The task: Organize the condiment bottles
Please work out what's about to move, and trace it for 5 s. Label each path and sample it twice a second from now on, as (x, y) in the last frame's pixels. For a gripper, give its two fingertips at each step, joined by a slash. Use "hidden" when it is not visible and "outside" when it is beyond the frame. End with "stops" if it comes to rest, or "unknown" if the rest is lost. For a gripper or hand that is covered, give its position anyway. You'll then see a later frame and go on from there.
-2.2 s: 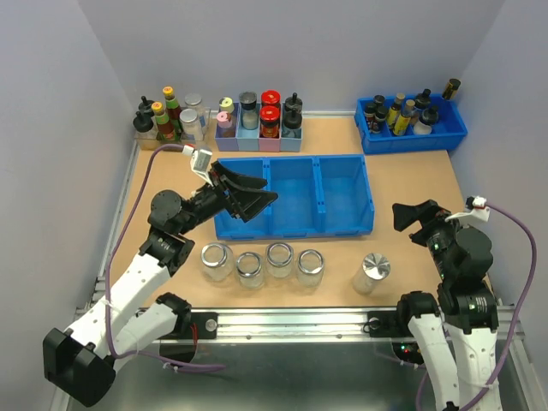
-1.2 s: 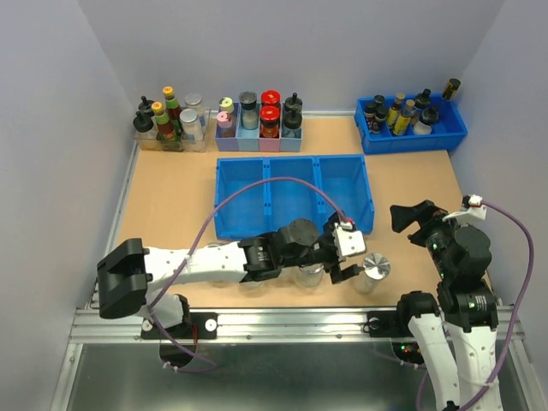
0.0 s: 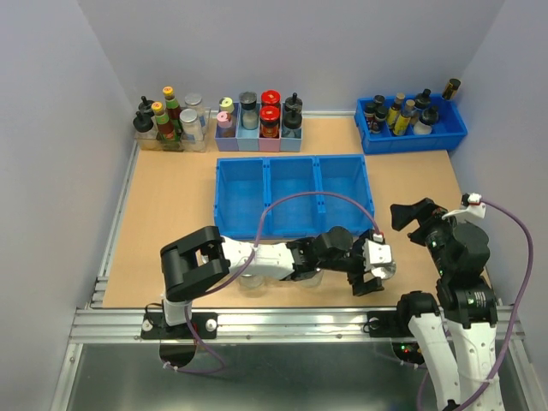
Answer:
tall shaker jar with solid silver lid: (377, 274) (378, 275) (377, 275) (362, 254) (301, 191) hidden hidden hidden hidden hidden hidden
robot's left gripper: (382, 256)/(385, 288) (391, 257)/(394, 286) (384, 264)/(388, 291) (361, 252)/(369, 276) (291, 164)/(314, 176) (216, 140)/(241, 138) (227, 164)/(250, 163) (233, 169)/(254, 167) (228, 172)/(249, 168) (228, 173)/(254, 169) (225, 169)/(253, 164)

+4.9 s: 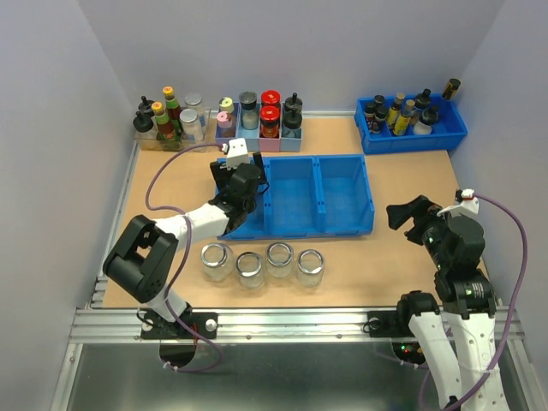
robot's left gripper: (225, 170)/(253, 165) (223, 165)/(252, 159) (229, 170)/(254, 169) (227, 165)/(250, 162) (225, 162)/(247, 159) (222, 164)/(250, 160) (222, 156)/(253, 152) (215, 164)/(243, 172) (214, 173)/(242, 182) (202, 175)/(232, 183) (201, 176)/(230, 183)
robot's right gripper: (388, 206)/(412, 217) (385, 206)/(409, 217) (384, 207)/(409, 217) (384, 207)/(409, 217) (384, 207)/(409, 217) (384, 207)/(408, 217) (371, 211)/(394, 218) (345, 228)/(356, 226) (316, 229)/(329, 221) (298, 247)/(321, 229) (301, 256)/(324, 236)

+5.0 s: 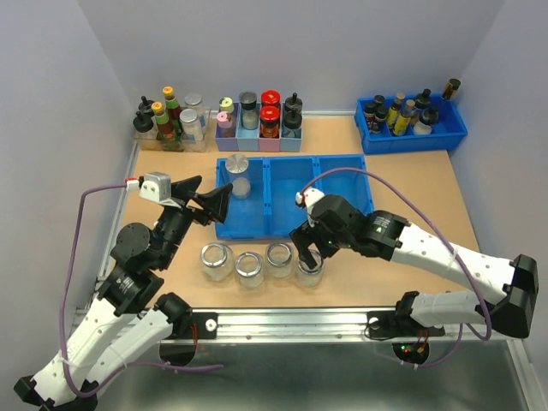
clear glass jar with metal rim: (310, 268) (310, 268) (310, 268) (314, 267) (326, 250) (342, 211) (348, 183) (338, 174) stops
robot's left gripper: (201, 176)/(230, 183) (200, 178)/(229, 184) (197, 178)/(227, 184) (196, 179)/(226, 185) (196, 179)/(226, 185) (197, 179)/(227, 185) (198, 179)/(227, 186) (196, 184)/(225, 190) stops
robot's right gripper: (301, 256)/(324, 236) (302, 267)/(325, 246) (301, 270)/(322, 251) (302, 269)/(321, 254) (325, 262)/(347, 250) (331, 210)/(358, 207) (343, 173)/(368, 177) (331, 167)/(353, 172) (327, 171)/(349, 176) (323, 167)/(350, 176) (331, 143)/(360, 152)

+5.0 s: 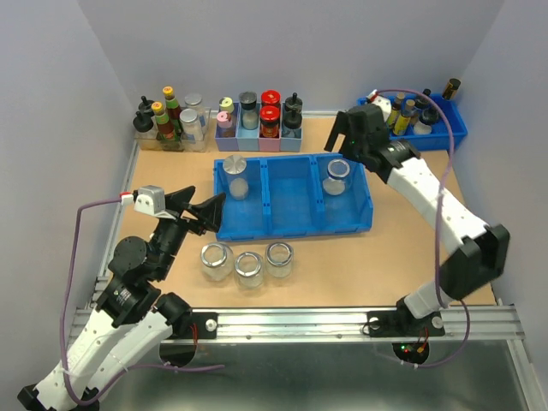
clear glass jar with metal rim: (279, 259) (279, 259) (279, 259) (279, 259) (283, 260) (297, 253) (319, 235) (355, 201) (342, 195) (341, 198) (337, 193)
robot's right gripper: (331, 143)/(360, 152) (288, 221)/(313, 207) (269, 267)/(288, 242) (273, 266)/(291, 241) (272, 264)/(286, 246) (291, 262)/(308, 246) (315, 235)/(339, 228) (344, 198)/(369, 199) (335, 193)/(358, 193) (335, 195)/(356, 196) (329, 188)/(350, 190)

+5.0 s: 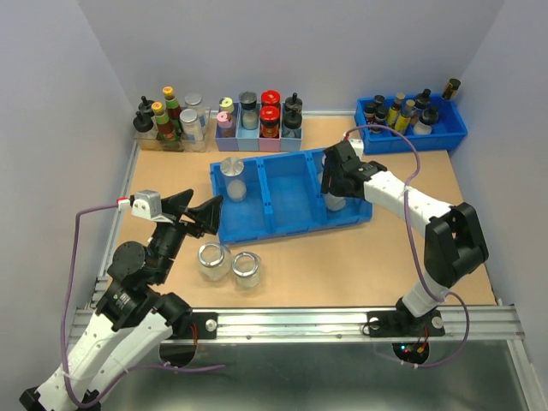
clear glass jar with metal rim: (247, 269) (247, 269) (247, 269) (247, 269) (247, 269) (251, 268) (265, 265) (299, 197) (287, 174) (285, 182) (284, 177)
robot's left gripper: (192, 189)/(220, 194) (192, 189)/(220, 194) (192, 189)/(221, 194) (190, 189)/(219, 192) (171, 192)/(200, 190) stops
robot's right gripper: (329, 188)/(350, 190) (326, 179)/(355, 184) (317, 175)/(346, 175) (257, 258)/(276, 234) (243, 280)/(258, 253) (235, 274)/(248, 253) (255, 263)/(270, 243) (286, 189)/(310, 181) (277, 163)/(299, 161) (276, 171)/(298, 171) (275, 164)/(301, 166)

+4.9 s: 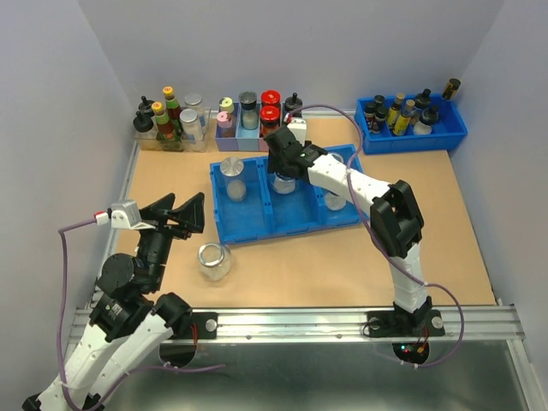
wide glass jar with metal rim: (215, 261) (215, 261) (215, 261) (215, 261) (215, 261) (214, 260) (231, 249) (274, 224) (298, 203) (294, 202) (289, 198)
robot's left gripper: (172, 193)/(201, 192) (172, 193)/(200, 192) (169, 194)/(197, 192) (163, 196)/(190, 193) stops
robot's right gripper: (277, 164)/(299, 166) (274, 159)/(302, 162) (268, 175)/(297, 166) (223, 266)/(240, 240) (204, 265)/(222, 241) (202, 263)/(220, 241) (211, 259)/(227, 241) (254, 236)/(276, 221) (292, 190)/(315, 182) (281, 197)/(302, 188) (276, 192)/(296, 183)

